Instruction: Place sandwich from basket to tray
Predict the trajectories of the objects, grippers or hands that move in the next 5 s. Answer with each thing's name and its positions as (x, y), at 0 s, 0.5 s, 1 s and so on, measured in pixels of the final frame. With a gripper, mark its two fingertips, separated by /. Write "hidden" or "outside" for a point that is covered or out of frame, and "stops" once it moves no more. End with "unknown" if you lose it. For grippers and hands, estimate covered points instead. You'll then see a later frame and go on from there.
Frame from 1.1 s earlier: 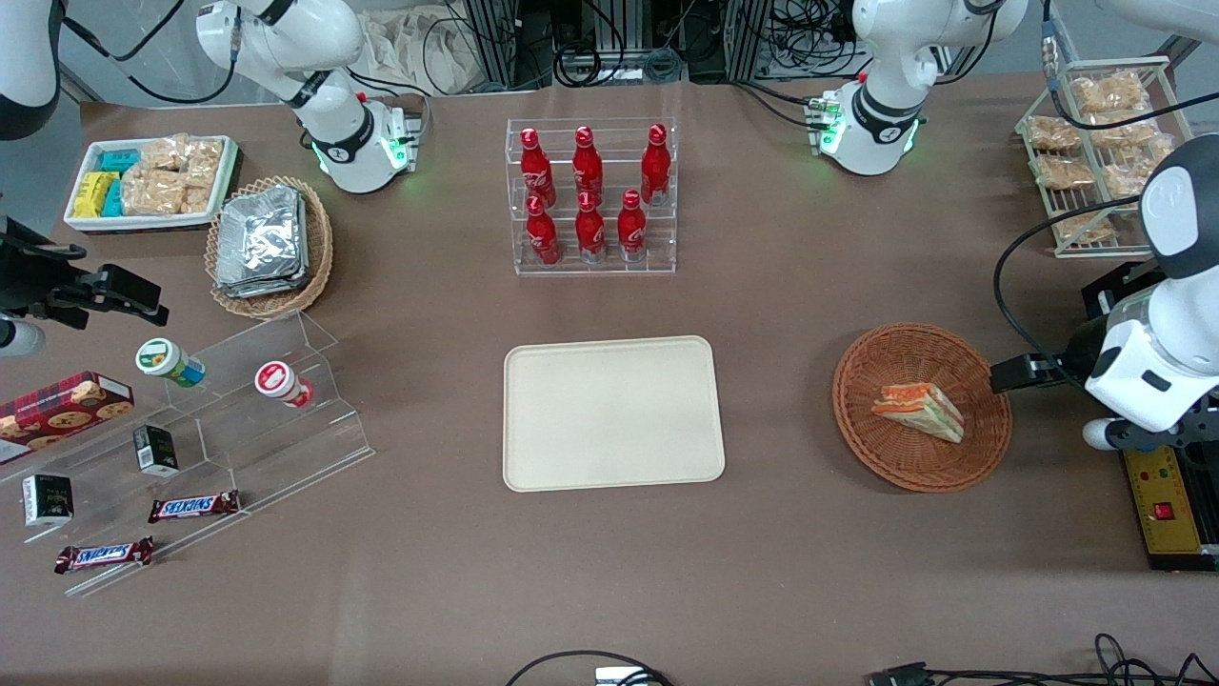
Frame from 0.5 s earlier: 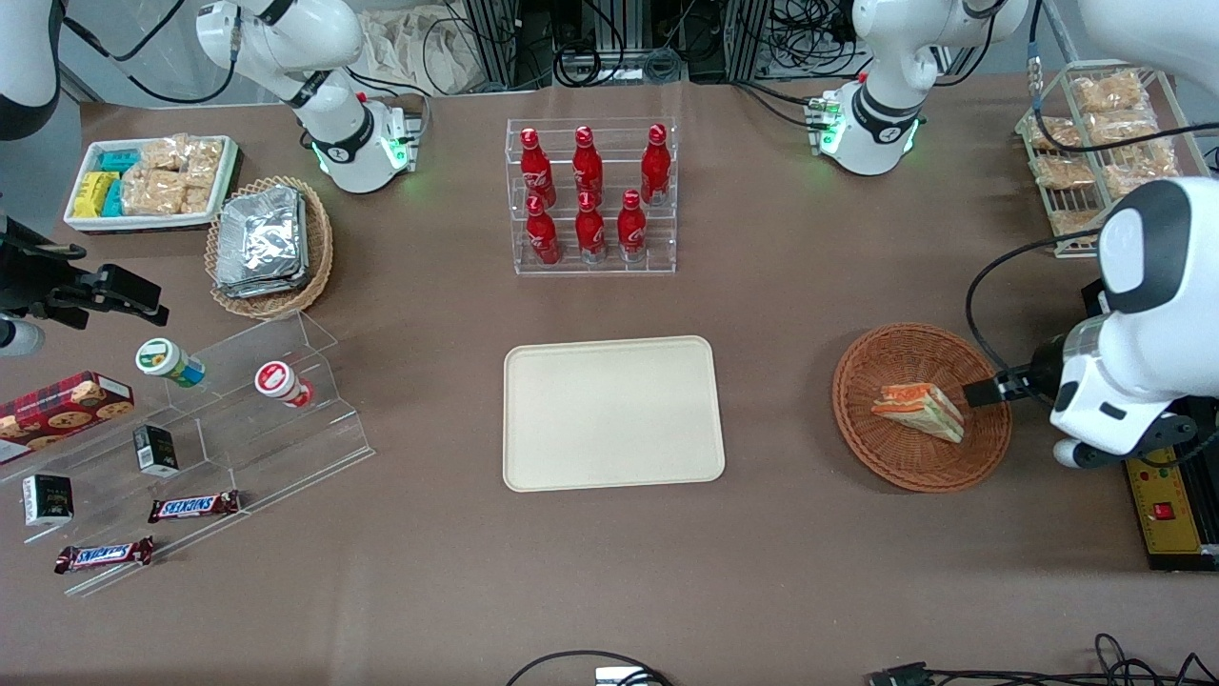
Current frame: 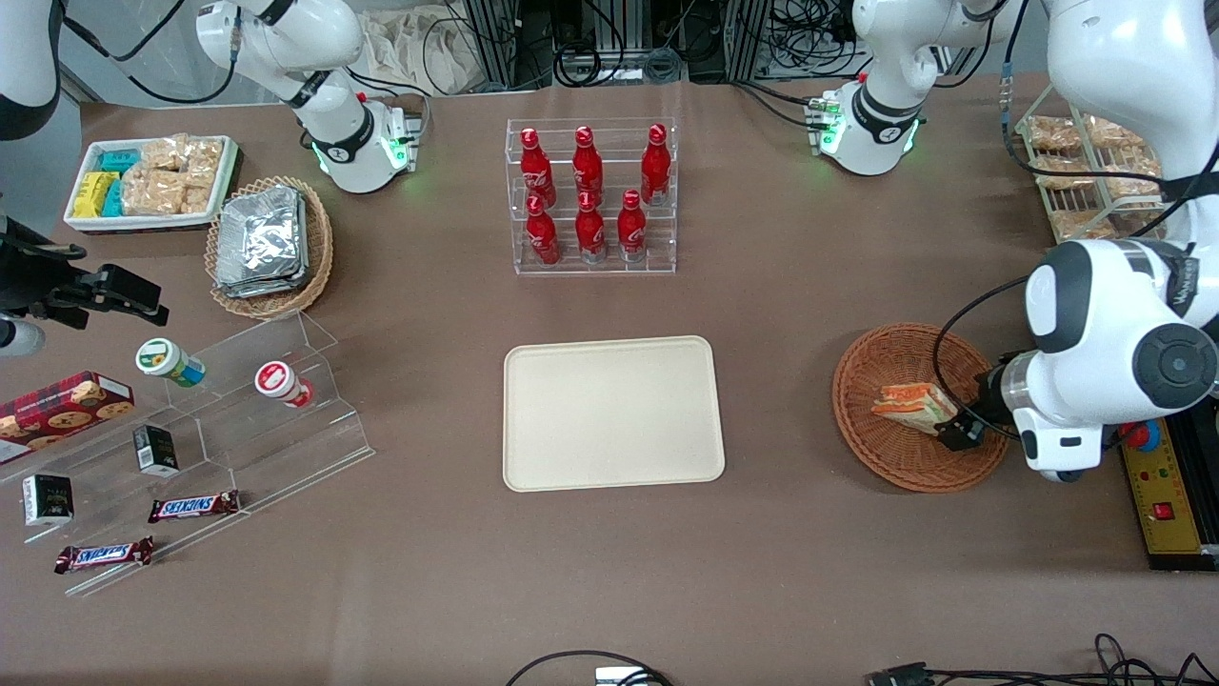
gripper: (942, 429)/(978, 382) (936, 441)/(945, 386) (925, 436)/(930, 384) (919, 438)/(924, 386) (920, 428)/(922, 407) (931, 423)/(935, 412) (787, 413)/(797, 406) (693, 420)/(704, 418) (679, 419)/(690, 418) (669, 426)/(698, 422) (689, 418)/(744, 411)

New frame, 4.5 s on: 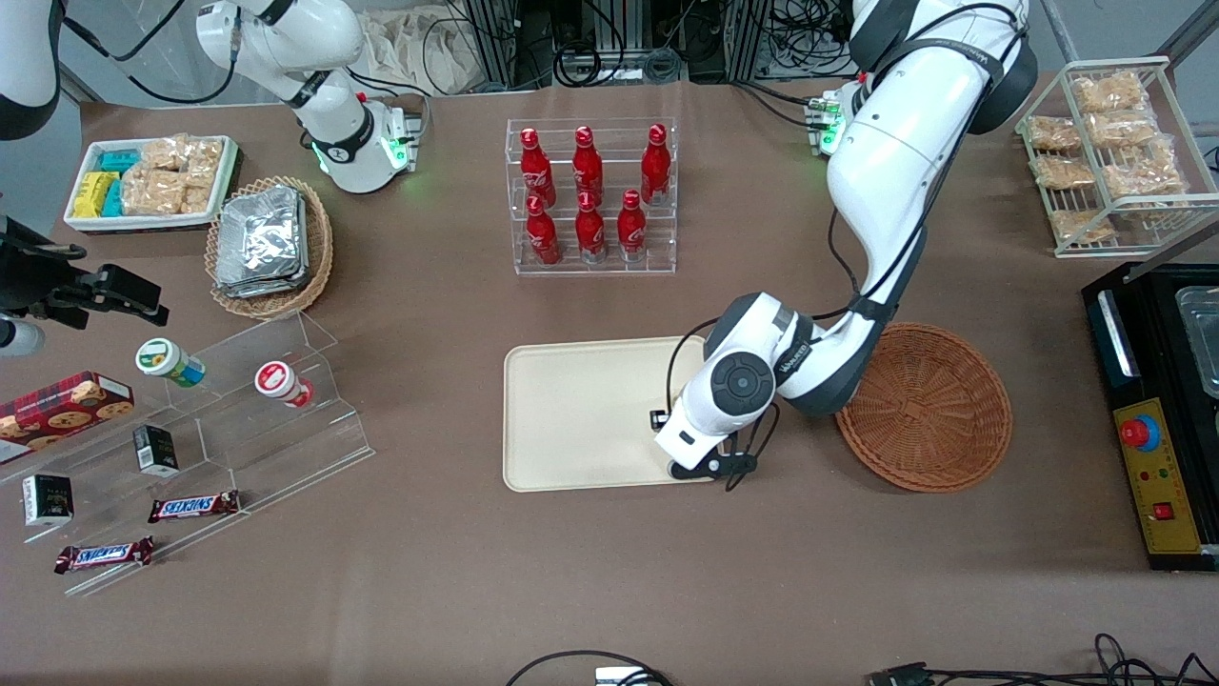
gripper: (668, 427)/(701, 424) (694, 414)/(750, 407) (790, 355)/(848, 354) (959, 340)/(1023, 333) (996, 350)/(1063, 336) (991, 364)/(1057, 350) (1003, 349)/(1072, 339) (991, 305)/(1061, 299) (1003, 281)/(1073, 273) (1001, 293)/(1070, 284) (1021, 326)/(1093, 317)

